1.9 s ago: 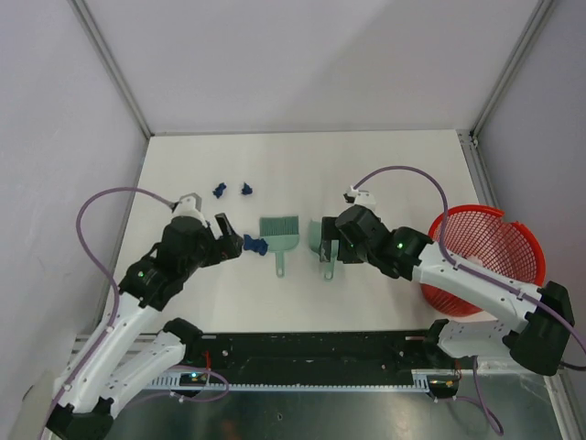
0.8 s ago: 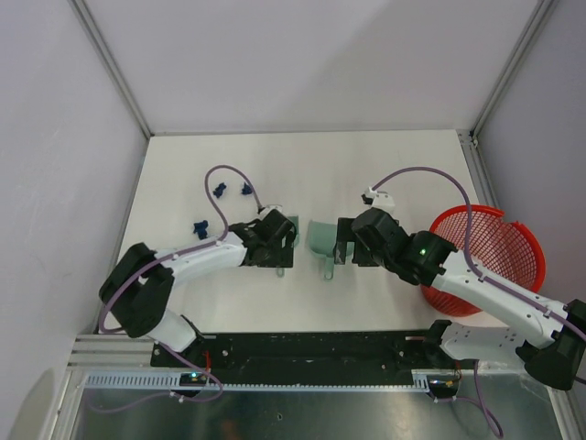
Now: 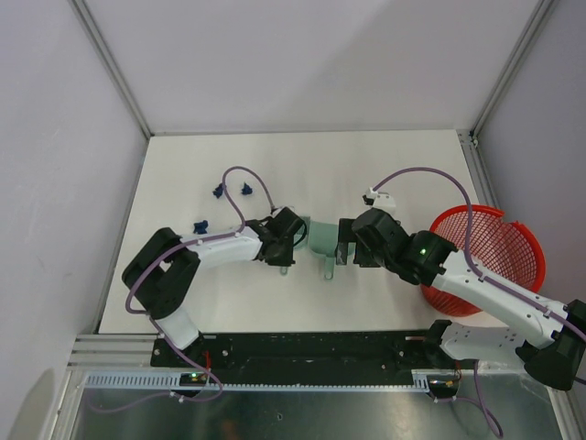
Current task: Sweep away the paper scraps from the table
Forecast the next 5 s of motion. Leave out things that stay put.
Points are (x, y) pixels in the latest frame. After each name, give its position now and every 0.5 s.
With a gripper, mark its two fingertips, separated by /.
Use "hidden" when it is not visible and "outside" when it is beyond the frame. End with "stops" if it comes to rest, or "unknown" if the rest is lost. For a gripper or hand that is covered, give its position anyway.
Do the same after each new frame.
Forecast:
green hand brush: (288, 236) (290, 218) (291, 203) (293, 199) (295, 199) (305, 171) (301, 145) (293, 138) (291, 140) (292, 143) (292, 147)
robot's left gripper: (285, 264)/(287, 264) (281, 243)/(284, 243) (271, 233)/(274, 234) (274, 240)/(276, 241) (263, 236)/(285, 246) (241, 196)/(270, 205) (228, 182)/(241, 183) (249, 177)/(256, 179) (246, 175)/(250, 177) (255, 175)/(256, 175) (251, 180)/(251, 180)
robot's right gripper: (337, 252)/(370, 253) (335, 235)/(365, 240) (315, 205)/(332, 216) (301, 205)/(306, 211) (296, 218)/(297, 218) (309, 190)/(309, 191) (306, 161)/(305, 161) (291, 160)/(290, 161) (292, 162)/(291, 163) (291, 166)/(291, 166) (293, 173)/(288, 177)

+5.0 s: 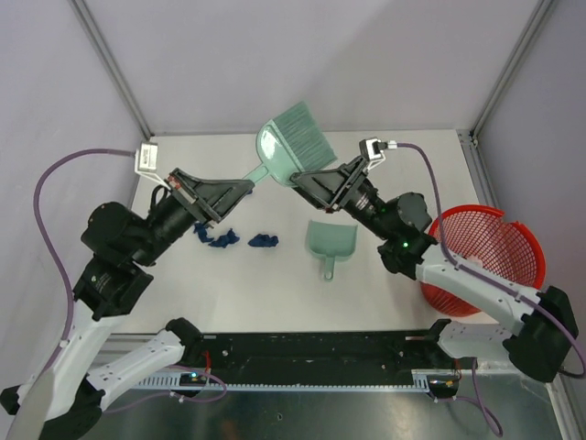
green hand brush: (292, 147) (242, 183) (221, 218) (210, 233) (205, 234) (202, 235) (205, 234) (240, 223) (247, 220) stops
green dustpan: (331, 245) (331, 245) (331, 245) (331, 245) (331, 245) (331, 245) (332, 242) (306, 246) (299, 258) (298, 270) (296, 278)
robot's left gripper: (251, 180)/(251, 180) (217, 208)/(218, 208) (200, 250)/(200, 250) (190, 257)/(191, 257) (185, 260)/(186, 260) (185, 259)/(186, 259) (187, 258)/(187, 258) (222, 241)/(222, 241) (229, 238)/(229, 238) (234, 234)/(235, 234) (240, 221)/(241, 221)
robot's right gripper: (293, 174)/(288, 177) (307, 199)/(328, 209) (310, 258)/(334, 261) (316, 268)/(337, 271) (320, 272)/(336, 274) (325, 271)/(335, 273) (328, 271)/(336, 272) (316, 278)/(324, 276) (319, 291)/(327, 287) (328, 310)/(335, 306) (322, 304)/(328, 299)

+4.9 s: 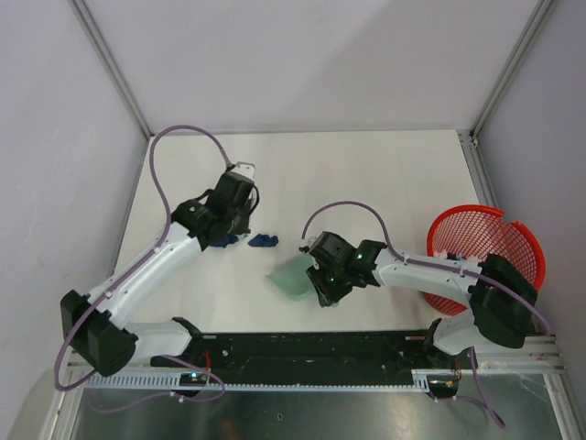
green hand brush: (244, 219) (253, 223) (260, 226) (274, 233) (251, 229) (228, 225) (211, 228) (214, 236) (222, 236) (227, 239) (229, 241)
green dustpan: (297, 279) (291, 271) (289, 268) (289, 265) (287, 253) (285, 240) (287, 227) (302, 221) (316, 217) (360, 201) (424, 201)
oblong blue paper scrap: (264, 241) (264, 241) (271, 245) (289, 258) hidden hidden hidden hidden hidden (383, 208) (430, 215)
robot's left gripper: (239, 221)/(240, 221) (248, 224)/(249, 224) (255, 227)/(256, 228) (269, 234)/(269, 234) (264, 238)/(265, 238) (228, 217)/(229, 218) (199, 242)/(200, 242) (202, 251)/(203, 251) (207, 250)/(208, 250) (211, 255)/(212, 254) (213, 255)/(214, 255)
robot's right gripper: (322, 304)/(328, 299) (316, 293)/(322, 288) (315, 289)/(321, 283) (316, 287)/(321, 282) (313, 287)/(319, 282) (309, 282)/(316, 278) (304, 258)/(313, 255) (314, 256)/(324, 254) (323, 254)/(333, 254) (343, 244)/(353, 246) (403, 234)/(410, 240)

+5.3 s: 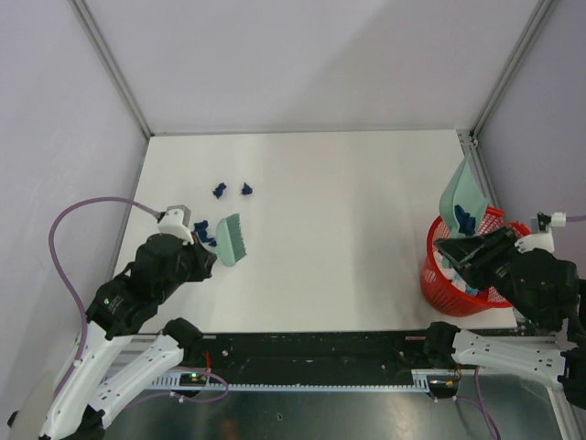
green hand brush: (229, 241) (229, 241) (229, 241) (228, 241) (228, 240) (223, 237) (210, 238) (204, 239) (227, 233) (253, 234) (238, 224)
green dustpan: (461, 205) (476, 208) (510, 207) (506, 201) (500, 192) (443, 176) (370, 181) (327, 218) (315, 234) (317, 243) (314, 263)
oblong blue paper scrap: (465, 221) (478, 229) (459, 264) (459, 264) (460, 264) hidden hidden hidden hidden hidden hidden
bow-shaped blue paper scrap: (224, 239) (224, 239) (224, 239) (224, 239) (224, 239) (224, 239) (224, 239) (224, 239) (238, 240) (272, 245) (273, 245)
robot's left gripper: (214, 255)/(214, 255) (214, 255)/(214, 255) (213, 255)/(214, 255) (213, 255)/(213, 255) (213, 255)/(213, 255) (212, 254)/(213, 254) (205, 245)/(205, 244) (198, 237)/(199, 237) (219, 232)/(220, 232) (246, 233)/(247, 233) (233, 225)/(234, 225)
robot's right gripper: (436, 240)/(440, 247) (450, 243)/(451, 249) (482, 237)/(477, 242) (477, 232)/(469, 236) (478, 226)/(471, 231) (425, 218)/(427, 221) (348, 228)/(357, 229) (336, 259)/(345, 258) (334, 270)/(343, 268) (337, 272)/(346, 269) (341, 282)/(349, 279)

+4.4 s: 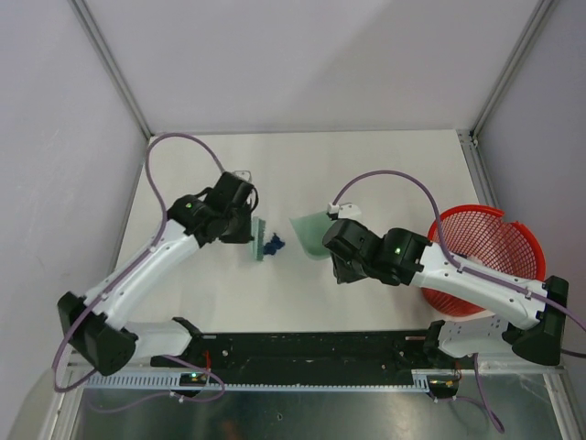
green hand brush: (256, 236) (241, 226) (232, 218) (247, 219) (259, 224) (268, 233) (277, 237) (280, 236) (281, 233) (250, 208) (216, 203)
green dustpan: (318, 238) (315, 259) (310, 278) (299, 289) (293, 286) (295, 279) (294, 274) (293, 268) (291, 262) (283, 254) (283, 239)
bow-shaped blue paper scrap: (272, 245) (272, 245) (273, 245) (273, 245) (273, 245) (278, 249) (285, 255) hidden hidden (273, 245) (278, 229)
robot's left gripper: (247, 237)/(247, 237) (235, 225)/(236, 225) (229, 218)/(230, 219) (244, 218)/(245, 218) (254, 224)/(255, 224) (260, 232)/(261, 232) (271, 240)/(272, 240) (273, 239)/(274, 239) (264, 239)/(264, 239) (234, 216)/(234, 216) (200, 218)/(201, 218)
robot's right gripper: (337, 272)/(345, 269) (341, 277)/(350, 274) (329, 306)/(337, 301) (322, 313)/(329, 309) (317, 308)/(324, 303) (317, 302)/(324, 298) (318, 297)/(325, 292) (322, 290)/(329, 285) (311, 287)/(318, 282) (303, 284)/(310, 279) (304, 272)/(311, 268)

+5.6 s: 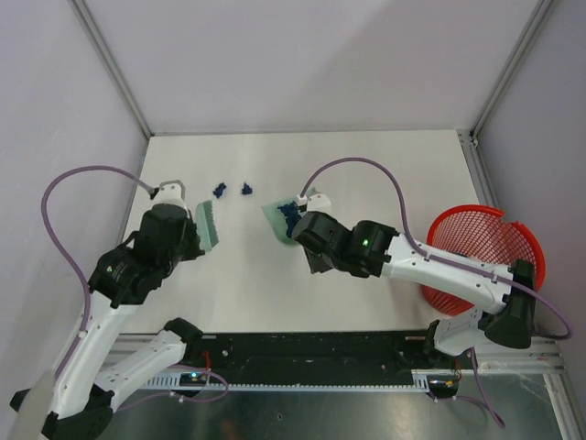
green hand brush: (205, 227) (202, 232) (199, 234) (195, 236) (195, 236) (195, 236) (194, 236) (194, 236) (193, 237) (187, 243) (181, 249)
green dustpan: (292, 221) (336, 214) (385, 206) (435, 199) (460, 208) (467, 202) (471, 201) (491, 205) (488, 194) (402, 192) (316, 191)
bow-shaped blue paper scrap: (291, 218) (337, 218) (388, 217) (438, 216) (464, 223) (471, 217) (468, 224) (460, 256) (458, 262) hidden hidden
robot's left gripper: (196, 238)/(196, 237) (187, 248)/(188, 248) (187, 249)/(188, 249) (189, 249)/(189, 249) (189, 249)/(189, 249) (188, 249)/(189, 249) (188, 249)/(189, 249) (188, 249)/(188, 249) (187, 249)/(188, 249) (187, 249)/(188, 249) (177, 249)/(178, 249)
robot's right gripper: (311, 259)/(320, 256) (326, 255)/(335, 253) (367, 245)/(377, 245) (416, 246)/(425, 248) (441, 251)/(448, 255) (445, 242)/(449, 246) (437, 237)/(438, 243) (463, 228)/(457, 234) (476, 213)/(471, 218) (373, 194)/(383, 195) (320, 229)/(330, 226)

